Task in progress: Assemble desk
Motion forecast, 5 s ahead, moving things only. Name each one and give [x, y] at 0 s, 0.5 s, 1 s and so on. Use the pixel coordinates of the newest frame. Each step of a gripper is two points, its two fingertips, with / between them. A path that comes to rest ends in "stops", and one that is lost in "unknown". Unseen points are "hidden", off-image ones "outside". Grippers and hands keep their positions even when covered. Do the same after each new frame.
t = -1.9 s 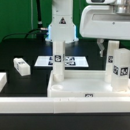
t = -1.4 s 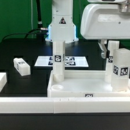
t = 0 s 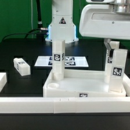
white desk leg: [118, 71] [118, 71] [119, 71] [119, 71] [119, 71] [119, 71] [118, 71] [116, 72] [114, 72] [115, 72] [115, 72]
gripper: [114, 56]/[126, 58] [115, 56]/[125, 59] [117, 57]/[125, 59] [109, 55]/outside [106, 56]/outside [107, 58]/outside [113, 57]/[124, 57] [111, 57]/[123, 58] [110, 58]/[122, 59] [113, 57]/[123, 60] [104, 56]/[127, 61]

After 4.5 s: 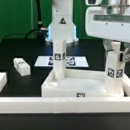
white desk leg: [115, 72] [115, 72] [115, 72] [115, 72] [115, 72] [116, 72] [114, 72] [111, 72] [110, 72] [114, 71] [115, 70]
white desk tabletop: [84, 84] [84, 84] [84, 84] [84, 84] [84, 84] [83, 84] [83, 84] [81, 83] [79, 83] [82, 84] [82, 84]
gripper: [113, 57]/[123, 60] [104, 56]/[127, 61] [102, 57]/[129, 60] [107, 59]/outside [107, 58]/[129, 58] [113, 58]/[123, 58] [110, 58]/[122, 58] [107, 57]/[118, 59] [104, 50]/[115, 52] [68, 23]/[93, 24] [67, 25]/[93, 25]

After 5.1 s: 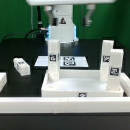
gripper: [58, 25]/[84, 26] [33, 31]/[59, 32] [6, 40]/[31, 40] [0, 46]/[24, 46] outside/[20, 53] [1, 56]/[21, 54] [7, 57]/[26, 57] [9, 59]/[28, 59] [11, 61]/[29, 61] [11, 63]/[29, 62] [13, 64]/[31, 64]

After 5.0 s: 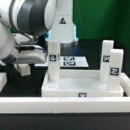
white desk leg: [22, 67] [22, 67] [21, 67] [18, 62] [14, 57] [8, 53] [3, 48] [11, 46] [22, 44] [31, 43] [35, 45]
gripper: [13, 64]/[31, 64] [13, 67]/[31, 66] [15, 67]/[27, 67] [15, 66]/[23, 66] [10, 47]/[19, 46] [6, 49]/[15, 49] outside/[7, 44] outside/[9, 37] [1, 38]/[12, 37] [28, 40]/[40, 40] [27, 39]/[38, 39]

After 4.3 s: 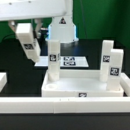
white desk leg: [29, 42] [33, 44] [38, 46] [43, 48] [41, 49] [44, 52] [46, 55] [49, 57] [52, 56] [52, 57] [52, 61]
gripper: [19, 38]/[30, 37] [24, 40]/[36, 40] [31, 40]/[43, 40] [39, 41]/[51, 41] [36, 41]/[48, 42] [40, 46]/[52, 47] [43, 45]/[55, 48] [43, 48]/[55, 50] [48, 48]/[59, 49] [47, 47]/[58, 48] [47, 53]/[59, 54]

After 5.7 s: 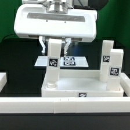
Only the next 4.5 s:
white desk leg: [54, 63] [53, 64] [53, 64] [55, 64] [56, 64] [59, 65] stops
gripper: [48, 55]/[60, 56] [48, 56]/[60, 57] [48, 56]/[60, 56] [51, 56]/[62, 57] [49, 56]/[62, 57] [43, 55]/[68, 57] [44, 51]/[71, 53] [45, 43]/[73, 44] [55, 48]/[82, 46] [47, 53]/[74, 50]

